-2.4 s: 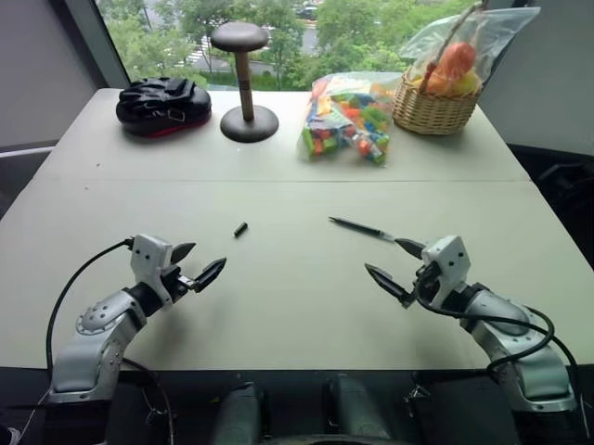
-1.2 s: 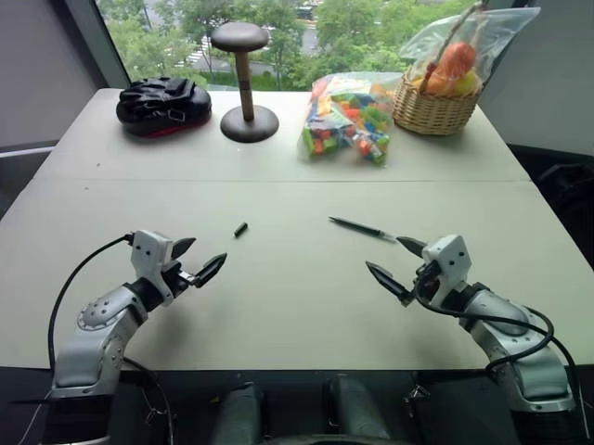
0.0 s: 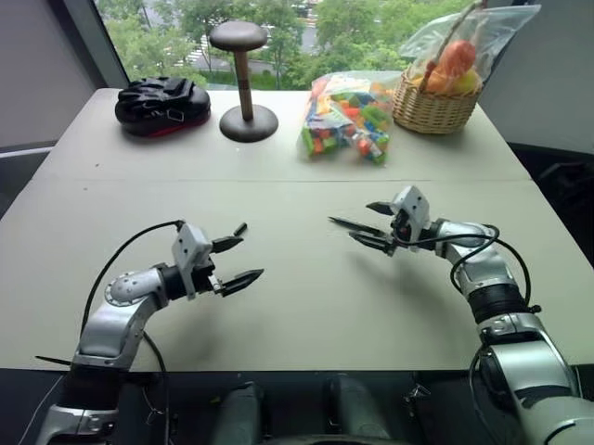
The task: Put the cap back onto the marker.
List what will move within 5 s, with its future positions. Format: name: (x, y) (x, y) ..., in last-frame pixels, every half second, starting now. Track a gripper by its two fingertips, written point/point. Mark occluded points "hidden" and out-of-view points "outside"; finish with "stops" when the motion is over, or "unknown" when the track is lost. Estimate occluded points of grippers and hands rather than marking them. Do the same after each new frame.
black marker: (362, 228) (362, 228) (358, 230) (332, 244) (323, 250) (321, 253) (331, 250) (340, 248) (343, 248) (341, 250) (339, 252)
black marker cap: (240, 229) (240, 229) (240, 229) (240, 229) (240, 229) (244, 230) (259, 234) (275, 238) (291, 241) stops
left gripper: (244, 238)/(264, 270) (240, 242)/(263, 271) (239, 242)/(263, 271) (196, 225)/(225, 246) (207, 220)/(235, 238) (229, 220)/(255, 236) (250, 226)/(267, 239) (271, 232)/(279, 241) (289, 237)/(293, 244) stops
right gripper: (366, 206)/(348, 233) (356, 217)/(345, 238) (352, 223)/(347, 233) (327, 238)/(324, 246) (318, 245)/(316, 252) (316, 247)/(314, 254) (325, 245)/(323, 252) (334, 242)/(332, 250) (336, 243)/(335, 251) (334, 245)/(332, 253) (332, 247)/(330, 254)

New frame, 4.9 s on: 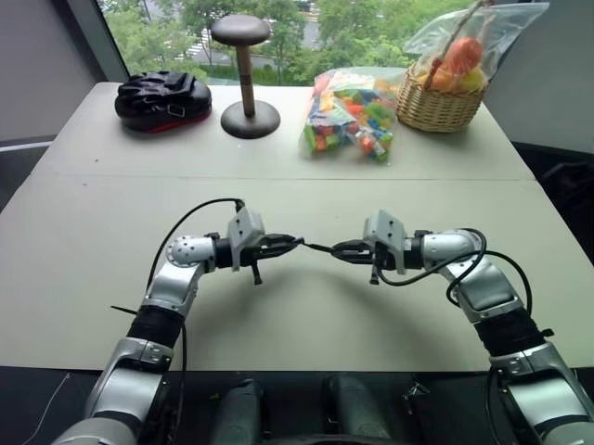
black marker: (339, 252) (338, 252) (337, 252) (337, 252) (335, 253) (333, 254) (332, 253) (336, 255) (338, 256) (332, 257) (326, 256)
black marker cap: (296, 242) (294, 242) (293, 243) (292, 244) (293, 247) (294, 250) (296, 251) (301, 251) (304, 252) (298, 254) (295, 257)
left gripper: (295, 238)/(298, 245) (292, 237)/(295, 245) (291, 238)/(295, 246) (291, 239)/(294, 247) (292, 242)/(294, 249) (293, 246)/(294, 252) (295, 248)/(296, 254) (301, 248)/(301, 255) (304, 249)/(304, 255) (298, 250)/(298, 258) (294, 253)/(294, 260)
right gripper: (332, 247)/(330, 254) (332, 247)/(330, 254) (331, 247)/(329, 254) (330, 247)/(329, 254) (329, 248)/(327, 255) (327, 249)/(326, 256) (327, 249)/(326, 257) (331, 250)/(330, 258) (333, 251)/(332, 259) (328, 251)/(327, 260) (320, 252)/(320, 260)

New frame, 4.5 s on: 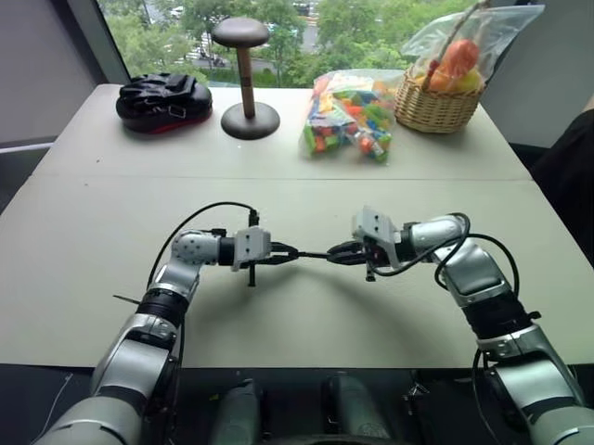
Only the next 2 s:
black marker: (332, 257) (326, 256) (359, 248) (392, 239) (419, 233)
black marker cap: (298, 254) (295, 257) (336, 240) (377, 223) (410, 212)
left gripper: (298, 250)/(298, 258) (294, 253)/(294, 260) (266, 236)/(277, 245) (239, 219)/(260, 231) (210, 210)/(239, 221)
right gripper: (328, 251)/(327, 260) (320, 252)/(320, 260) (356, 243)/(353, 250) (392, 234)/(387, 240) (420, 227)/(413, 232)

